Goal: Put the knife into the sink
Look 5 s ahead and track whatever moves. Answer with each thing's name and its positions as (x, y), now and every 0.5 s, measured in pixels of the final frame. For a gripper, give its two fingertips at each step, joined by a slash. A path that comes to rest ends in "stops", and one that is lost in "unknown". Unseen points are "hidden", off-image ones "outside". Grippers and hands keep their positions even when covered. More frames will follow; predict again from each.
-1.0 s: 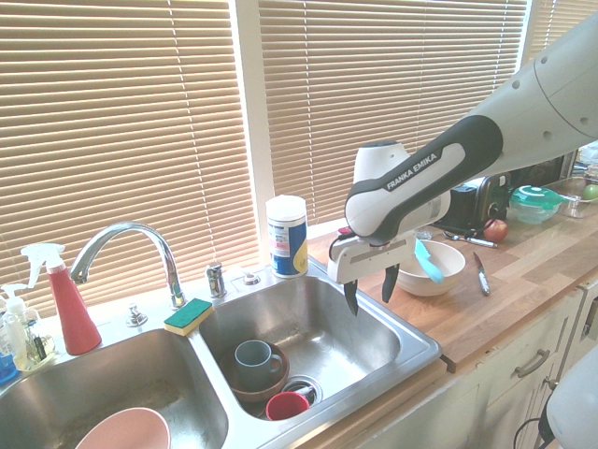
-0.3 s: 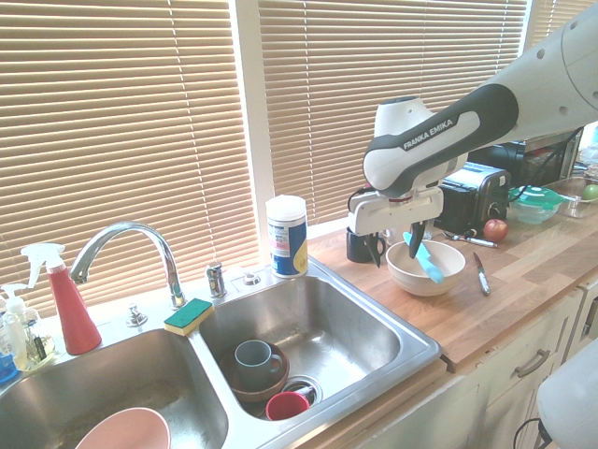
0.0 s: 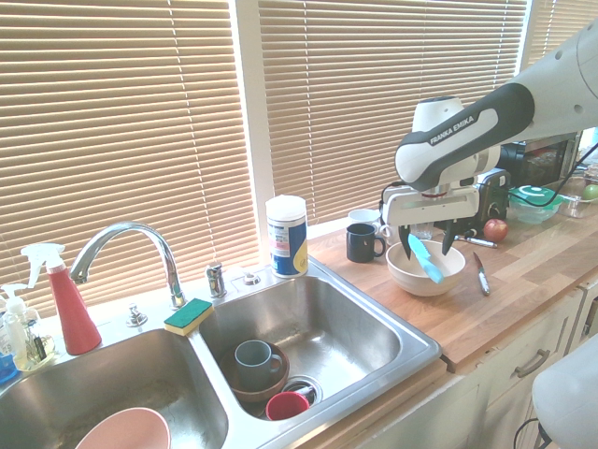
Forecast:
light blue knife: (424, 258) (424, 258) (424, 258) (424, 258) (422, 262) (409, 246) (370, 257) (344, 301) (337, 319) (330, 336) (330, 351)
robot gripper: (409, 259)/(444, 254) (416, 273)/(449, 269) (415, 273)/(444, 270) (415, 272)/(432, 268) (417, 272)/(427, 268) (405, 256)/(416, 251) (367, 269)/(377, 260) (344, 312)/(353, 302) (334, 329)/(343, 319) (325, 347)/(333, 336) (322, 362)/(332, 352)

